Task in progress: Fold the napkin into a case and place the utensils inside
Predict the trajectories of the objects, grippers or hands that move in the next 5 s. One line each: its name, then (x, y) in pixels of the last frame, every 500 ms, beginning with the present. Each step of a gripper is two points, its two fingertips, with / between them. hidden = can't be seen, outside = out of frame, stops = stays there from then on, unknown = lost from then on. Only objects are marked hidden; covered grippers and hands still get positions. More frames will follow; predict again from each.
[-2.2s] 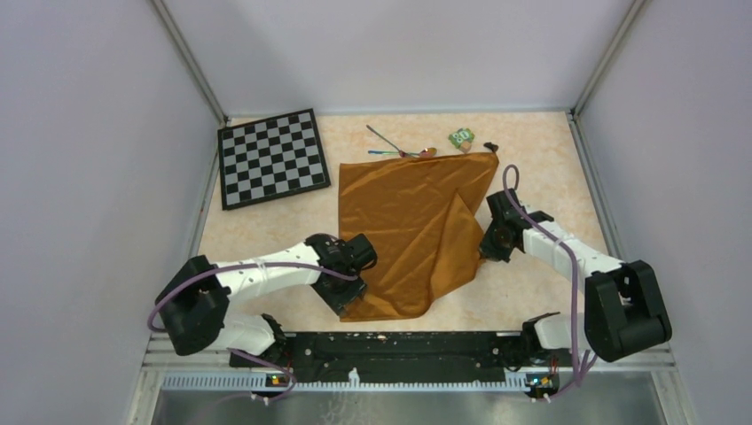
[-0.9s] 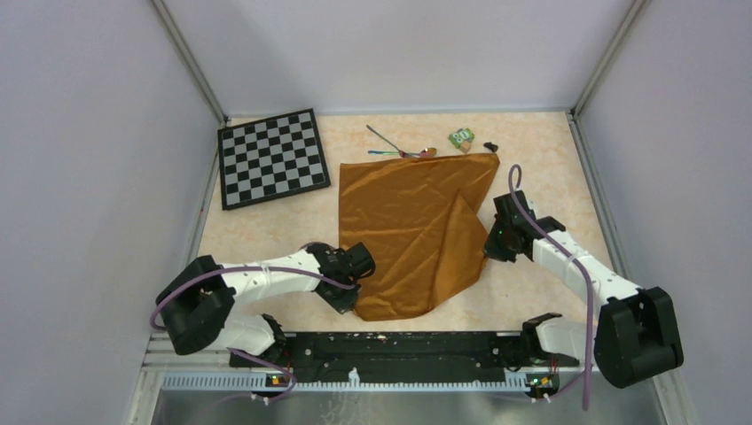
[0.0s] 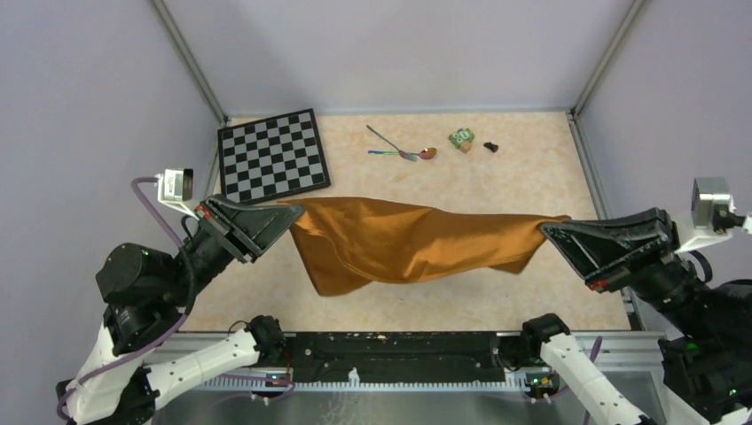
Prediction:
orange-brown cloth napkin: (411, 242) (421, 279) (406, 240) (405, 241) (405, 251) (405, 258) (406, 260) stops
robot's left gripper: (305, 204)/(305, 204) (346, 150)/(346, 150) (337, 165)/(337, 165) (345, 172)/(345, 172) (332, 231)/(332, 231) (325, 270)/(325, 270) (321, 278)/(321, 278) (321, 283)/(321, 283) (313, 295)/(325, 282) (317, 273)/(338, 253) (329, 273)/(349, 256)
robot's right gripper: (541, 215)/(541, 215) (507, 171)/(507, 171) (475, 167)/(475, 167) (469, 171)/(469, 171) (478, 229)/(478, 229) (488, 261)/(488, 261) (492, 278)/(492, 278) (493, 283)/(493, 283) (485, 277)/(497, 286) (465, 263)/(488, 276) (469, 284)/(494, 298)

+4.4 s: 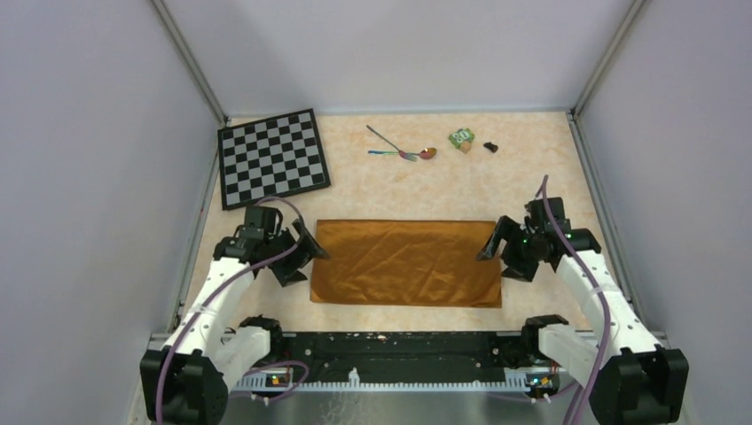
robot's left gripper: (307, 276)/(329, 257) (329, 275)/(349, 256) (332, 279)/(352, 261) (328, 271)/(349, 253) (343, 228)/(360, 212) (331, 224)/(350, 209) (328, 222)/(347, 206) (317, 222)/(339, 207) (323, 271)/(348, 257) (323, 269)/(350, 257) (327, 238)/(354, 232)
robot's right gripper: (477, 259)/(500, 273) (466, 282)/(490, 296) (469, 280)/(492, 295) (462, 253)/(487, 266) (454, 211)/(468, 224) (463, 209)/(476, 223) (464, 208)/(476, 223) (457, 204)/(475, 215) (448, 242)/(464, 254) (461, 238)/(485, 248) (483, 257)/(506, 264)

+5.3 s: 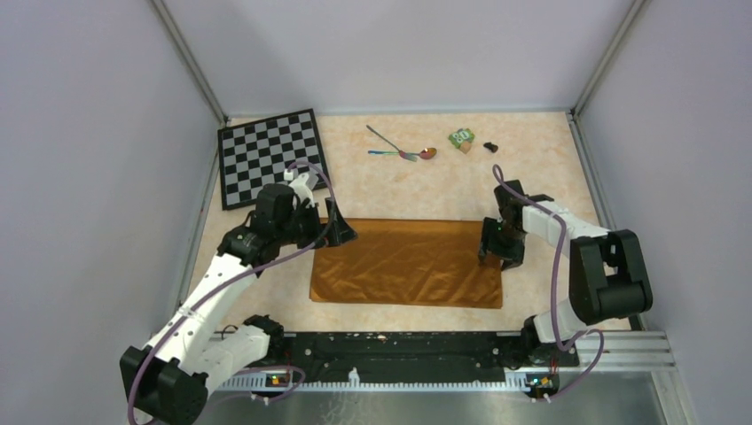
orange-brown cloth napkin: (407, 262) (407, 262) (416, 260) (414, 259) (397, 260) (386, 262) (382, 262) stops
robot's left gripper: (329, 238)/(356, 235) (328, 240)/(354, 239) (326, 238)/(353, 237) (328, 239)/(354, 237) (321, 255)/(346, 244) (310, 252)/(334, 238) (310, 255)/(334, 241) (309, 256)/(333, 242) (309, 256)/(333, 242) (316, 257)/(339, 245) (327, 234)/(338, 230)
robot's right gripper: (481, 264)/(501, 269) (488, 267)/(497, 268) (494, 265)/(494, 265) (501, 244)/(501, 244) (423, 247)/(423, 247) (381, 262)/(381, 262) (362, 260)/(362, 260) (357, 260)/(357, 260) (343, 261)/(351, 260) (366, 255)/(375, 256) (394, 253)/(402, 252)

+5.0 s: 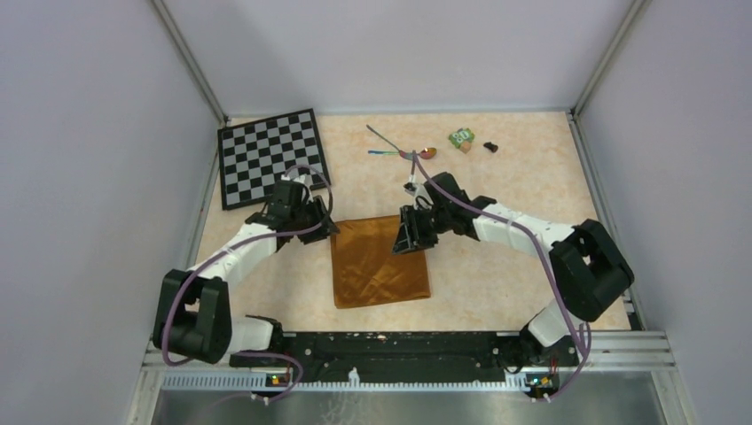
orange-brown cloth napkin: (380, 261) (380, 261) (379, 261) (378, 261) (377, 261) (374, 262) (371, 263) (378, 262) (411, 259) (411, 259) (404, 255)
robot's left gripper: (327, 235)/(338, 231) (333, 228)/(338, 226) (337, 227)/(337, 227) (332, 226)/(332, 226) (330, 227)/(330, 227) (323, 234)/(323, 234) (307, 237)/(326, 230) (330, 268)/(350, 261) (384, 302)/(409, 299) (354, 265)/(381, 259) (350, 267)/(361, 264)
robot's right gripper: (393, 252)/(401, 251) (402, 250)/(412, 249) (404, 249)/(413, 249) (404, 252)/(413, 251) (406, 257)/(415, 257) (409, 275)/(417, 276) (403, 272)/(412, 273) (410, 282)/(418, 283) (445, 228)/(459, 227) (452, 253)/(466, 254) (431, 225)/(446, 226)

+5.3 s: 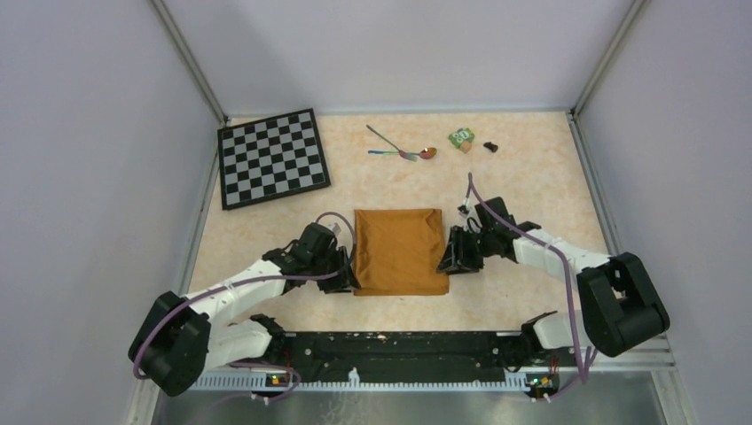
robot's right gripper: (437, 270)/(445, 272) (438, 284)/(445, 286) (439, 285)/(447, 288) (438, 284)/(446, 286) (441, 286)/(442, 286) (445, 288)/(445, 288) (447, 290)/(447, 290) (447, 292)/(448, 292) (434, 279)/(445, 282) (374, 249)/(386, 254) (344, 250)/(351, 253)

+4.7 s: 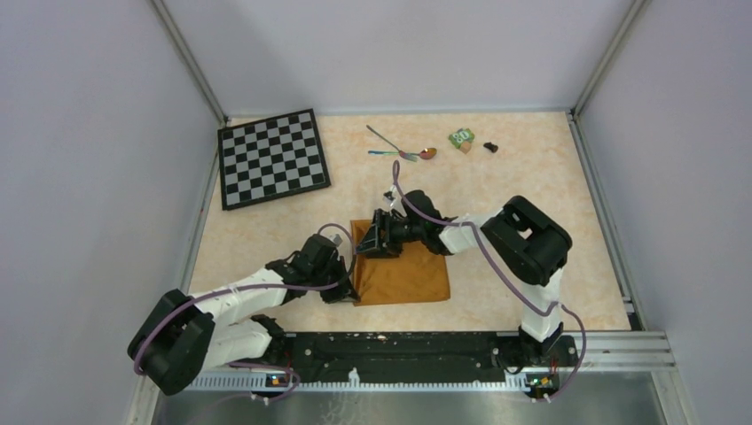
robot's left gripper: (359, 298)/(359, 298) (361, 298)/(361, 298) (360, 298)/(360, 298) (357, 300)/(360, 299) (365, 267)/(382, 262) (362, 277)/(384, 272) (350, 282)/(372, 278) (346, 290)/(367, 286) (346, 290)/(367, 286) (345, 293)/(365, 289) (342, 296)/(362, 292)
robot's right gripper: (355, 251)/(364, 255) (343, 251)/(350, 254) (335, 226)/(341, 230) (327, 201)/(336, 204) (377, 202)/(388, 208) (419, 221)/(432, 226) (446, 279)/(456, 283) (443, 289)/(449, 291) (442, 292)/(447, 294) stops

